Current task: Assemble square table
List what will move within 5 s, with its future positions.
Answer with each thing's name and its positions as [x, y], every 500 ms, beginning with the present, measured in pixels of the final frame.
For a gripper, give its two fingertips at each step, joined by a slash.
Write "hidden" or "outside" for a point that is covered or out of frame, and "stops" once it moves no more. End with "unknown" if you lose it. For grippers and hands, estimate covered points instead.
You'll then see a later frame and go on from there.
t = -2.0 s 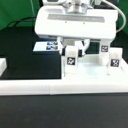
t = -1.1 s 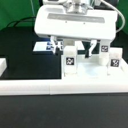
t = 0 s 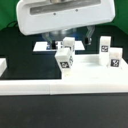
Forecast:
white table leg: [64, 61] [64, 61] [64, 61] [64, 61] [64, 61] [69, 61] [74, 61] stops
white square tabletop: [94, 68] [94, 68] [94, 68] [94, 68] [95, 69] [96, 68] stops
robot gripper: [54, 49]/[86, 44] [50, 50]/[82, 46] [51, 58]/[80, 55] [54, 61]/[77, 61] [59, 59]/[70, 63] [67, 59]/[72, 64] [74, 59]/[78, 66] [74, 56]/[79, 70] [67, 58]/[87, 66] [62, 60]/[89, 61] [66, 60]/[79, 62]

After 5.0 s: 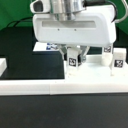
white table leg: [74, 61] [74, 61] [75, 61] [75, 61] [74, 61] [71, 61] [71, 62] [72, 62] [73, 62] stops
robot gripper: [66, 60]/[79, 62] [67, 60]/[78, 64] [68, 59]/[77, 66] [65, 60]/[87, 63] [60, 63]/[88, 61] [64, 63]/[78, 62] [65, 61]/[74, 65] [70, 59]/[73, 66] [68, 58]/[81, 66] [65, 61]/[83, 65] [65, 62]/[80, 63]

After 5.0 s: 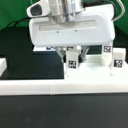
robot gripper: [65, 62]/[80, 63] [66, 60]/[76, 64] [73, 59]/[75, 67] [68, 59]/[86, 67] [63, 62]/[88, 65] [61, 64]/[87, 63] [65, 63]/[80, 64] [65, 61]/[72, 67] [73, 60]/[69, 67] [77, 59]/[67, 68] [79, 58]/[64, 69]

